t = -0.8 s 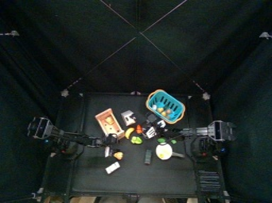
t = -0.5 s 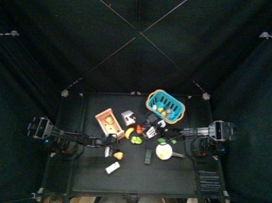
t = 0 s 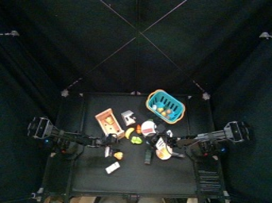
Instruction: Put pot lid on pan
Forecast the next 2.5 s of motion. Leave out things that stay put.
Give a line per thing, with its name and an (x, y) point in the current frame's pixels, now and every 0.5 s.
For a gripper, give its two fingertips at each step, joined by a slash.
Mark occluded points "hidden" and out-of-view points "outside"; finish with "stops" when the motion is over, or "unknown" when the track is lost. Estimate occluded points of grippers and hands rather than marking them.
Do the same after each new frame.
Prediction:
dark round pot lid: (158, 139) (160, 145) (163, 150) stops
robot's right gripper: (150, 140)/(153, 136) (159, 153)/(162, 147) stops

